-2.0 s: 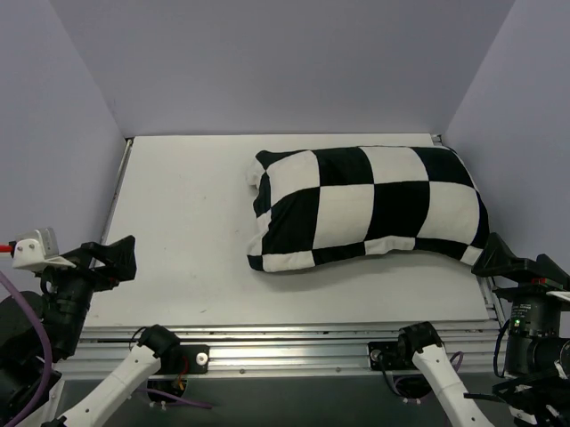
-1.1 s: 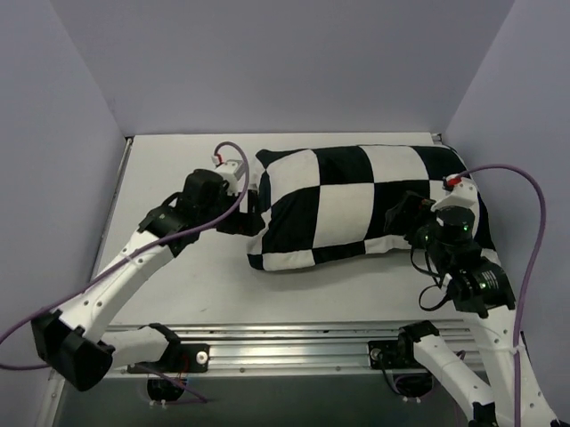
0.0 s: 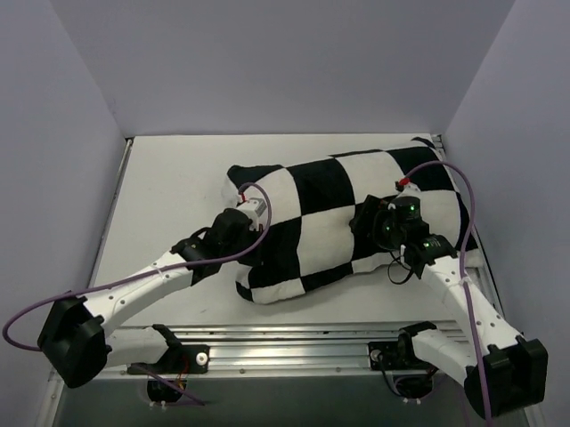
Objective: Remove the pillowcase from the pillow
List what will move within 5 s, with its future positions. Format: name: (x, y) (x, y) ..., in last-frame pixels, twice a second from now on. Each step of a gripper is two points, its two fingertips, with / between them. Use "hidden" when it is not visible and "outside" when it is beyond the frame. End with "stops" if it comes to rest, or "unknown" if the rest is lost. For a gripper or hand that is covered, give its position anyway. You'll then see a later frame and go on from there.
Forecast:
black and white checkered pillowcase: (347, 218) (279, 234) (279, 233) (278, 234) (279, 232) (310, 227) (306, 223) (284, 253) (253, 265) (256, 269) (232, 243)
robot's left gripper: (271, 256)/(271, 256) (271, 304)/(291, 314) (236, 216)/(267, 216) (230, 208)/(256, 203) (233, 221)/(256, 214) (264, 220)/(289, 216) (271, 242)/(295, 239) (192, 264)/(217, 253) (174, 263)/(203, 252) (215, 255)/(241, 245) (194, 247)/(216, 231)
robot's right gripper: (351, 223)/(380, 233) (313, 199)/(340, 205) (337, 198)/(364, 207) (322, 203)/(342, 215) (314, 209)/(316, 210) (333, 183)/(336, 183) (283, 179)/(285, 179) (213, 239)/(224, 232) (238, 205)/(269, 192) (288, 263)/(315, 252) (256, 232)/(274, 225)

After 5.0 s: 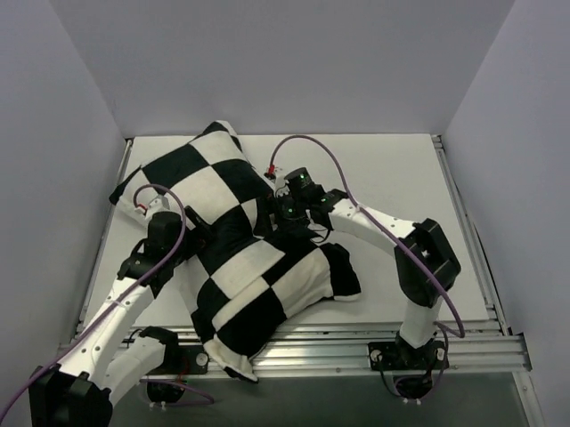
black and white checkered pillowcase: (232, 243) (221, 223) (219, 222) (214, 219) (204, 214) (200, 212) (199, 211) (206, 213) (200, 213) stops
robot's left gripper: (194, 247)/(216, 231) (207, 217)/(235, 214) (249, 237)/(275, 257) (241, 224)/(270, 241) (231, 216)/(262, 229) (228, 216)/(256, 227) (219, 219)/(244, 223) (217, 218)/(222, 218) (220, 224)/(221, 223) stops
robot's right gripper: (256, 232)/(274, 225) (257, 192)/(283, 184) (305, 193)/(339, 191) (303, 241)/(333, 240) (281, 240)/(310, 240) (272, 232)/(292, 233) (285, 239)/(287, 239) (316, 246)/(318, 247) (282, 232)/(304, 233) (250, 224)/(266, 224) (286, 234)/(288, 234)

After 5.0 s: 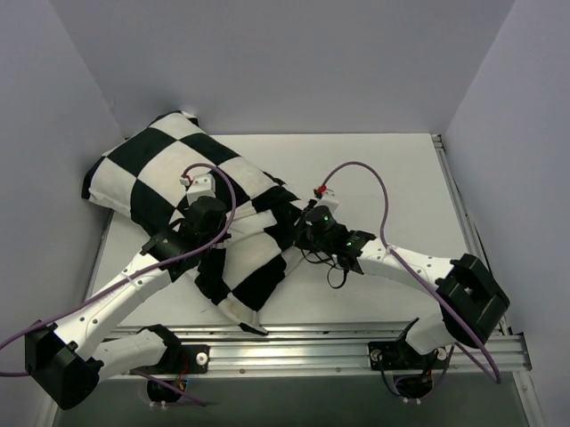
black and white checkered pillowcase: (198, 212) (207, 222) (208, 222) (207, 222) (202, 222) stops
robot's left gripper: (219, 224)/(220, 224) (213, 229)/(214, 229) (218, 230)/(219, 230) (219, 230)/(220, 230) (223, 232)/(224, 232) (225, 232)/(225, 232) (222, 222)/(236, 223) (273, 214)/(290, 222) (258, 215)/(283, 220) (268, 221)/(271, 221) (260, 220)/(260, 220)
robot's right gripper: (290, 235)/(292, 235) (349, 260)/(351, 261) (308, 216)/(331, 221) (263, 204)/(296, 205) (313, 226)/(337, 232) (304, 229)/(306, 230) (291, 223)/(292, 223) (283, 230)/(285, 230) (283, 233)/(284, 232) (282, 234)/(284, 233) (300, 223)/(302, 222)

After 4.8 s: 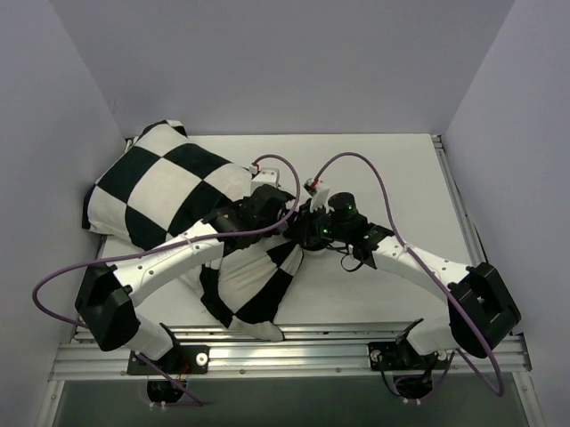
black and white checkered pillowcase: (199, 222) (197, 221) (198, 222) (200, 222) (200, 222) (198, 220) (198, 218) (192, 215) stops
white pillow: (201, 219) (201, 217) (203, 218) (205, 219) (204, 220) (202, 218) (201, 216) (199, 213) stops
robot's left gripper: (268, 222)/(268, 222) (251, 224)/(251, 224) (243, 234)/(243, 234) (275, 203)/(275, 203) (279, 199)/(279, 199) (276, 202)/(276, 202) (269, 201)/(269, 201) (256, 176)/(256, 176) (249, 166)/(249, 166) (255, 175)/(255, 175) (251, 202)/(275, 212)
robot's right gripper: (285, 233)/(287, 232) (313, 219)/(315, 219) (314, 225)/(316, 225) (321, 215)/(333, 216) (285, 237)/(302, 223) (259, 269)/(269, 249) (255, 289)/(256, 286) (261, 299)/(261, 297) (274, 284)/(275, 282) (278, 279)/(280, 277) (285, 276)/(287, 274)

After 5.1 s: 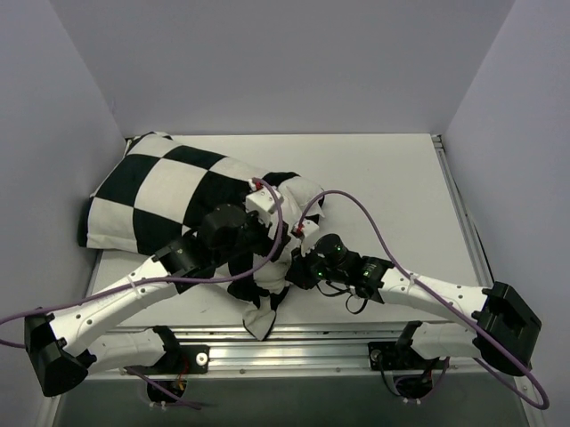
black and white checkered pillowcase: (190, 213) (190, 213) (190, 213) (190, 211) (188, 205) (191, 206) (195, 210) (198, 213) (198, 213) (204, 207) (226, 193)
white pillow: (199, 210) (199, 210) (199, 210) (199, 209) (204, 200) (208, 201) (211, 208) (213, 213) (213, 212) (219, 208) (243, 198)
robot's left gripper: (266, 217)/(290, 235) (266, 230)/(288, 252) (268, 241)/(289, 259) (276, 243)/(276, 243) (271, 202)/(271, 202) (275, 202)/(275, 202) (278, 231)/(285, 233) (241, 227)/(269, 227) (212, 240)/(241, 233) (226, 224)/(254, 217) (218, 221)/(246, 219)
robot's right gripper: (285, 276)/(287, 275) (286, 274)/(288, 273) (287, 272)/(289, 271) (289, 267)/(291, 266) (296, 259)/(298, 258) (299, 256)/(301, 255) (300, 248)/(304, 247) (322, 242)/(347, 237) (280, 270)/(303, 260) (286, 258)/(288, 257) (276, 259)/(278, 258)

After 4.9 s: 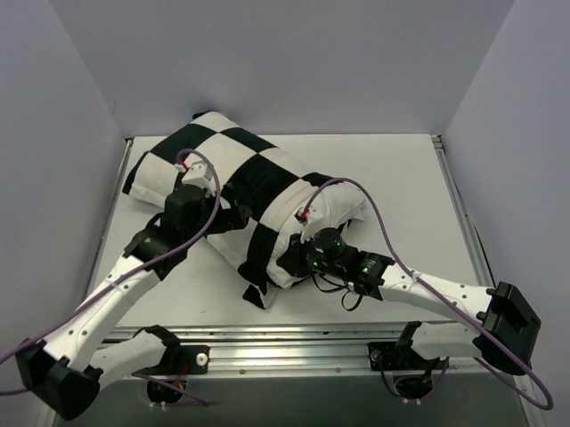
black and white checkered pillowcase: (226, 193) (225, 192) (225, 190) (223, 189) (228, 189) (228, 187) (229, 182) (294, 181) (336, 179) (333, 176) (328, 178)
white pillow: (243, 198) (242, 197) (241, 196) (241, 198) (243, 206) (246, 208) (246, 208) (284, 206) (306, 195) (301, 189) (297, 191)
robot's left gripper: (222, 213)/(251, 210) (229, 285)/(250, 279) (249, 277)/(256, 274) (227, 254)/(227, 254) (229, 255)/(230, 254) (198, 262)/(222, 247) (203, 250)/(230, 240) (218, 224)/(245, 219) (208, 179)/(235, 169) (219, 231)/(243, 222) (252, 267)/(276, 265)
robot's right gripper: (277, 261)/(280, 260) (271, 256)/(274, 255) (270, 256)/(273, 255) (287, 257)/(289, 255) (297, 272)/(300, 269) (291, 243)/(313, 224) (306, 231)/(324, 227) (286, 257)/(289, 256) (275, 235)/(277, 234) (249, 227)/(261, 223) (280, 211)/(308, 208)

